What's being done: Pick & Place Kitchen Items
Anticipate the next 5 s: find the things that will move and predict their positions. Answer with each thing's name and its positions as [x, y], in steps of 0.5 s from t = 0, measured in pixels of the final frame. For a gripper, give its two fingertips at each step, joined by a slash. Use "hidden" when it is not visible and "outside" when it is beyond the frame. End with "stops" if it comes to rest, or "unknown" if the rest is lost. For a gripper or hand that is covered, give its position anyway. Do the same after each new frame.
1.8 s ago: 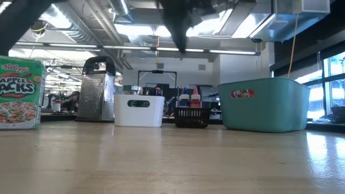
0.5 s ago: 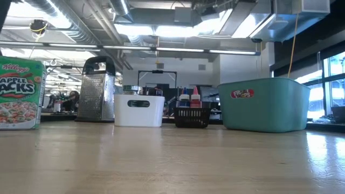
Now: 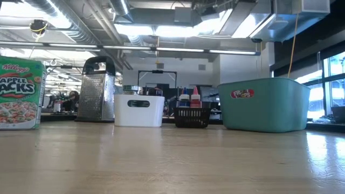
robot's left gripper: outside [72, 1]/outside [25, 46]/[5, 40] [27, 57]/[19, 52] [31, 59]/[27, 54] [11, 62]/[1, 57] [8, 71]/[1, 66] [16, 60]/[10, 50] [16, 55]/[14, 48] [6, 67]/[2, 62] outside

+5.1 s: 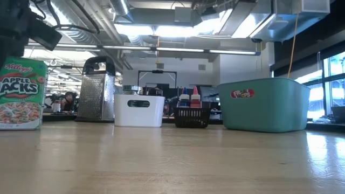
green Apple Jacks cereal box: [17, 93] [19, 92] [39, 85] [83, 62] [120, 38] [166, 48] [218, 48] [237, 36] [248, 25] [248, 26] [258, 28]
robot's left gripper: outside outside [14, 80]/[12, 79] [64, 66]/[62, 62] [98, 51]/[94, 44] [133, 61]/[128, 56] [191, 56]/[188, 52] [199, 49]/[197, 45] [208, 43]/[208, 39] stops
robot's right gripper: outside outside outside outside outside outside outside outside outside outside/[211, 19] outside/[210, 15]

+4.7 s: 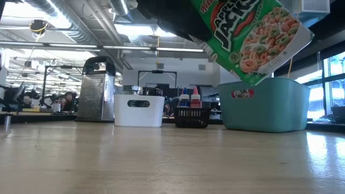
green Apple Jacks cereal box: [248, 25] [264, 29] [280, 33] [296, 37] [297, 39] [297, 41] [298, 43] [287, 53] [284, 64] [282, 65] [282, 68]
robot's left gripper: [208, 43]/[208, 39] [208, 43]/[208, 40] [208, 45]/[208, 39] [201, 41]/[204, 37] [166, 58]/[160, 56] [161, 60]/[155, 57] [160, 61]/[157, 57] [161, 62]/[160, 57] stops
robot's right gripper: outside/[212, 19] outside/[210, 14] [213, 4]/[211, 13] [262, 13]/[256, 19] outside [299, 3]/[297, 7] [295, 21]/[294, 24] [282, 35]/[285, 37] [279, 47]/[283, 49] [277, 49]/[282, 51] [275, 52]/[281, 53]

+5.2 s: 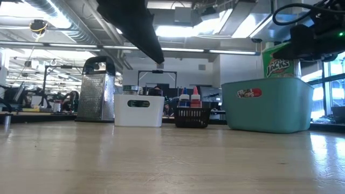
green Apple Jacks cereal box: [281, 69] [277, 103] stops
robot's left gripper: [162, 63]/[159, 59] [162, 63]/[159, 59] [156, 58]/[150, 49] outside outside outside outside outside outside outside outside
robot's right gripper: [274, 52]/[281, 53] [273, 55]/[283, 56] [270, 39]/[281, 40] outside/[275, 7] outside outside outside outside outside outside outside

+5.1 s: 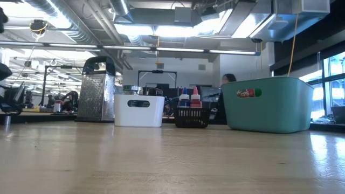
robot's left gripper: outside [49, 124]/[41, 126] [169, 61]/[167, 60] [205, 66]/[206, 66] [204, 92]/[205, 91] [199, 96]/[201, 96] [198, 97]/[200, 97] [198, 97]/[200, 97] [200, 89]/[204, 88] [185, 56]/[187, 50] [147, 73]/[148, 72]

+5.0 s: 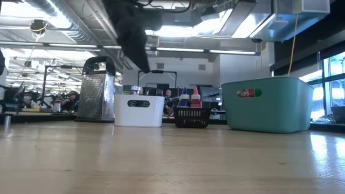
robot's left gripper: [147, 73]/[148, 72] [130, 42]/[130, 42] [99, 43]/[99, 43] [96, 60]/[96, 60] [95, 57]/[94, 57] [89, 55]/[88, 55] [80, 29]/[79, 29] [72, 33]/[72, 33] [75, 38]/[75, 37] stops
robot's right gripper: outside outside outside outside [307, 32]/[307, 32] [306, 38]/[306, 38] [311, 32]/[310, 32] [313, 28]/[313, 28] [313, 24]/[313, 24] [306, 28]/[306, 28] [306, 28]/[306, 28]

